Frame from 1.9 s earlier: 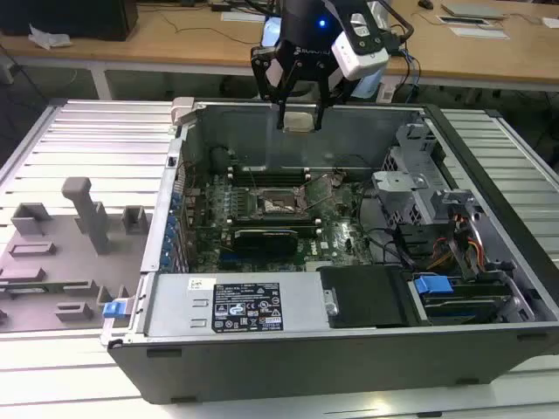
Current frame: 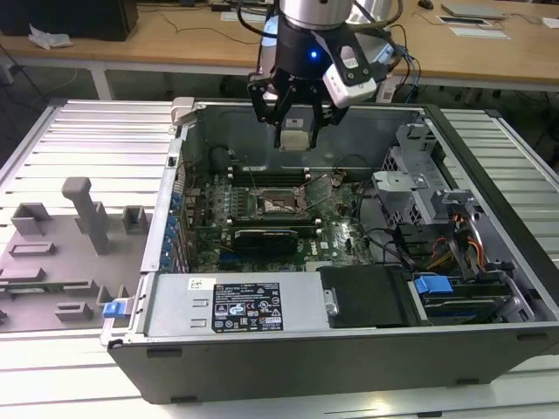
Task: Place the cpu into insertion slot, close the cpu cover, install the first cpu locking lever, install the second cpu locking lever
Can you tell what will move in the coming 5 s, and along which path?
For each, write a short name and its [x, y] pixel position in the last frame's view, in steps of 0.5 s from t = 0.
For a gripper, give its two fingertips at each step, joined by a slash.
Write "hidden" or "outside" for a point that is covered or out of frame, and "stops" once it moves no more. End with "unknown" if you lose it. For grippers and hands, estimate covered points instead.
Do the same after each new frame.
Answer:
square silver CPU chip: [294, 141] [293, 146] [293, 151] [293, 152] [294, 153] [294, 154] [294, 155] stops
gripper: [308, 148]/[279, 147] [307, 155]/[278, 154] [307, 158]/[279, 156] [308, 160]/[280, 156] [309, 161]/[281, 156] [310, 163]/[282, 156] [310, 164]/[283, 155] [310, 165]/[285, 155] [311, 167]/[287, 154] stops

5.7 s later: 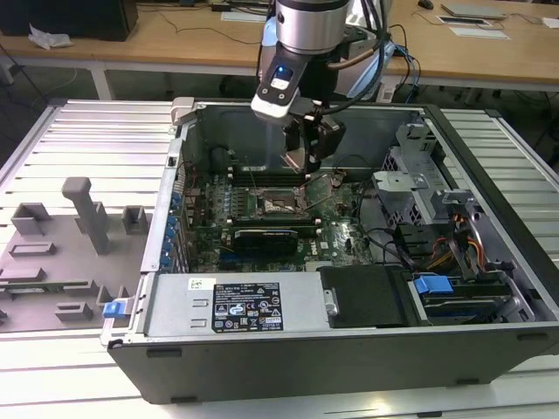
square silver CPU chip: [297, 160] [297, 164] [297, 169] [298, 174] [297, 178] [295, 185] [293, 190] [292, 194] stops
gripper: [309, 172]/[294, 155] [308, 176]/[296, 158] [307, 181]/[297, 162] [305, 187]/[298, 168] [303, 193]/[298, 174] [300, 198]/[296, 179] [296, 204]/[292, 185] [295, 207]/[291, 188] [293, 207]/[289, 188] stops

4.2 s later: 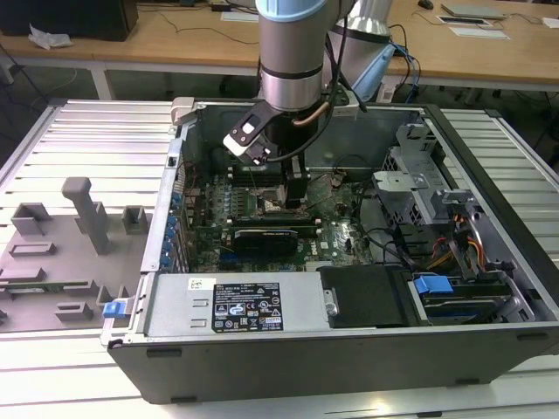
square silver CPU chip: [290, 195] [289, 194] [287, 194] [286, 195] [283, 195] [281, 196] [279, 197] stops
gripper: [292, 206]/[288, 188] [291, 205]/[287, 187] [289, 206]/[286, 188] [287, 206]/[283, 188] [284, 206]/[281, 188] [281, 207]/[279, 190] [281, 209]/[279, 192] stops

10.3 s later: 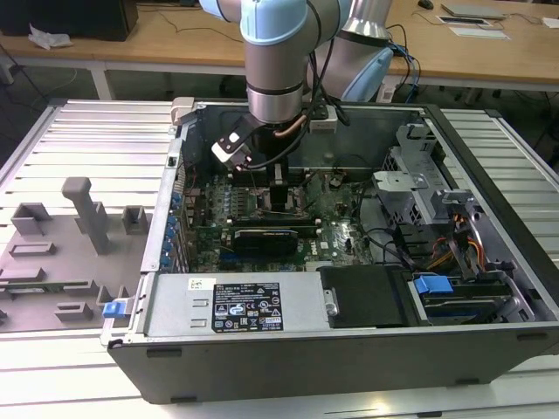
gripper: [279, 211]/[278, 194] [279, 211]/[278, 194] [279, 212]/[278, 192] [279, 211]/[278, 191] [279, 210]/[278, 189] [279, 209]/[278, 190] [279, 206]/[278, 195] [279, 201]/[279, 201] [279, 201]/[279, 201] [279, 198]/[279, 198] [279, 191]/[279, 191]

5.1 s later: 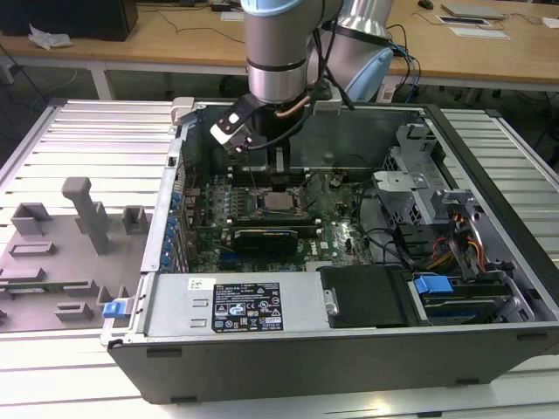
gripper: [280, 189]/[280, 189] [280, 182]/[280, 181] [281, 177]/[281, 177] [281, 177]/[281, 177] [281, 177]/[281, 177] [282, 177]/[282, 176] [291, 177]/[291, 176] [300, 177]/[300, 176] [307, 177]/[307, 176] [314, 177]/[314, 176] [322, 177]/[322, 176]

